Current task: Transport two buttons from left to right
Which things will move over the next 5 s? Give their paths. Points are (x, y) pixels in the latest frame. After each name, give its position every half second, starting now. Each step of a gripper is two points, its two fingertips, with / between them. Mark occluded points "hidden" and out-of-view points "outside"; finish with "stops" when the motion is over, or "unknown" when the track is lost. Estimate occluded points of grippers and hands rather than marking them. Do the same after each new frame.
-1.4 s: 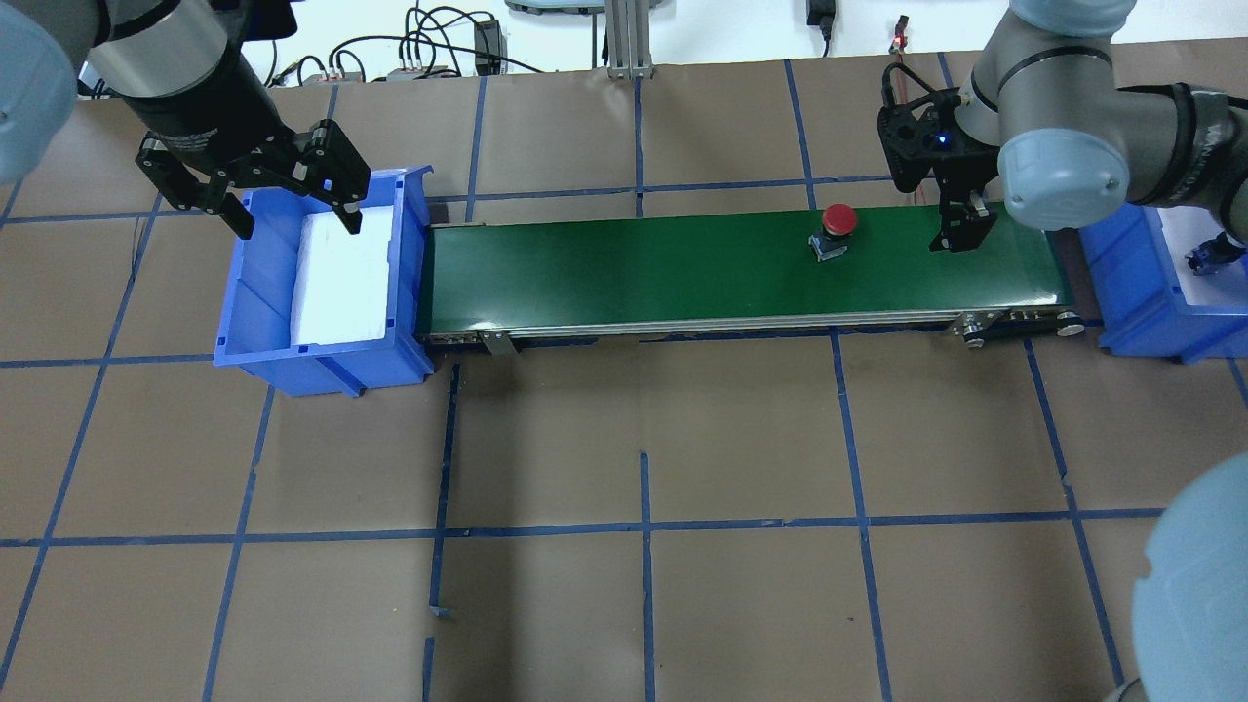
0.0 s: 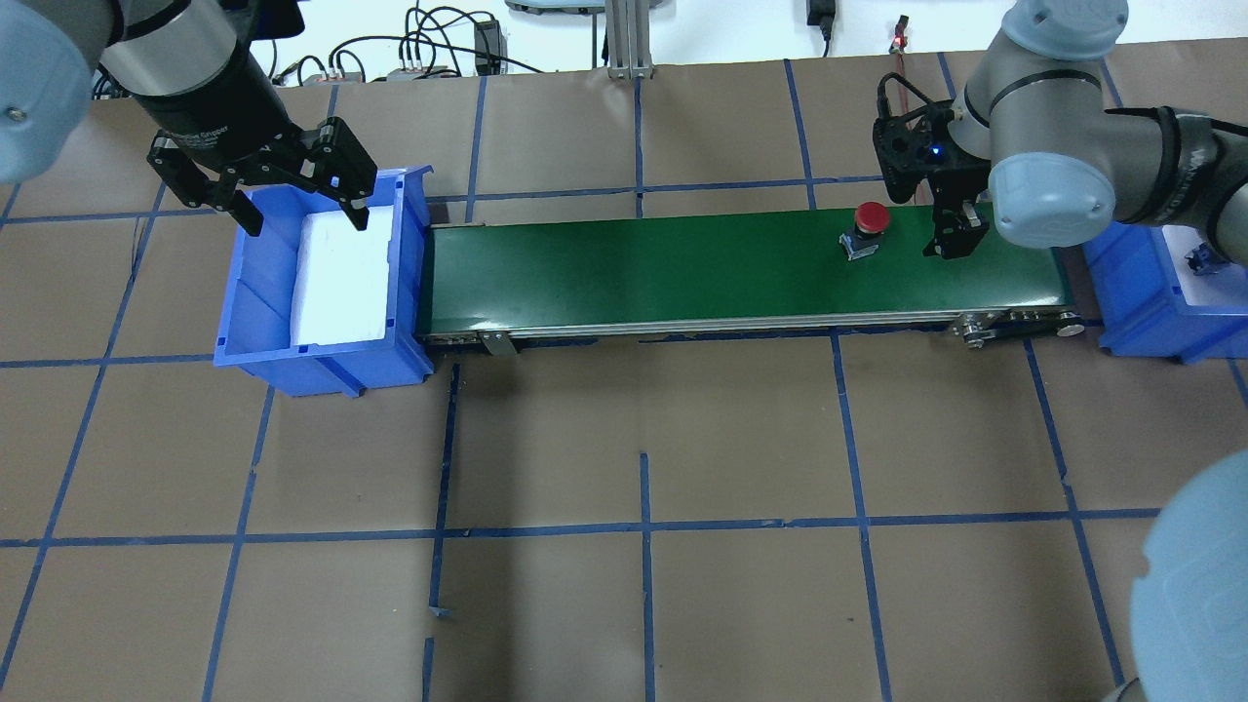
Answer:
red push button: (864, 230) (876, 230) (886, 230) (897, 230) (904, 224) (914, 215) (964, 167) (1076, 182) (1183, 198) (1178, 208) (1173, 218)
robot's right gripper: (930, 252)/(910, 188) (927, 251)/(907, 187) (925, 252)/(906, 189) (924, 254)/(905, 192) (925, 252)/(907, 194) (927, 226)/(920, 203) (1040, 156)/(1036, 131) (1217, 175)/(1216, 149) (1185, 216)/(1183, 193) (1171, 233)/(1167, 210) (1174, 244)/(1167, 198)

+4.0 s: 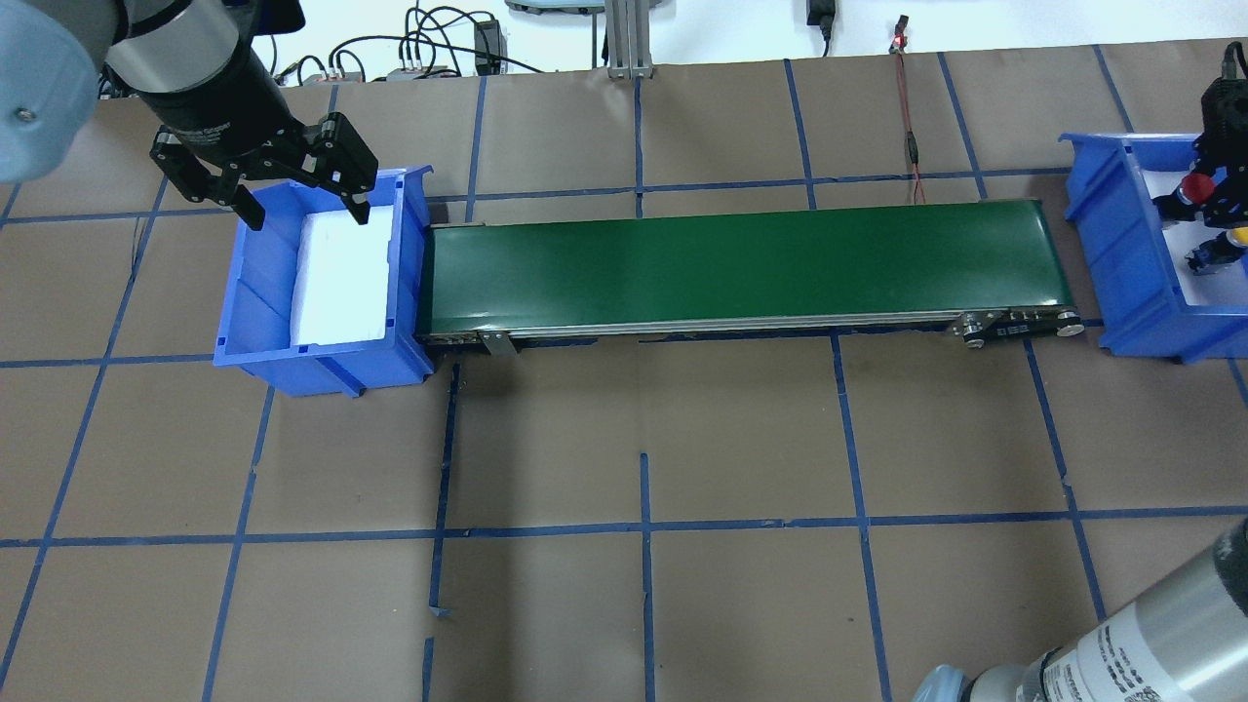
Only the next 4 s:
red push button: (1184, 197) (1178, 207) (1173, 218) (1168, 228) stops
robot's right gripper: (1187, 215)/(1184, 192) (1171, 232)/(1168, 210) (1173, 244)/(1166, 200) (1214, 220)/(1206, 153) (1155, 189)/(1168, 120) (1010, 166)/(1068, 112) (898, 160)/(995, 141) (864, 161)/(969, 170) (858, 164)/(963, 177)

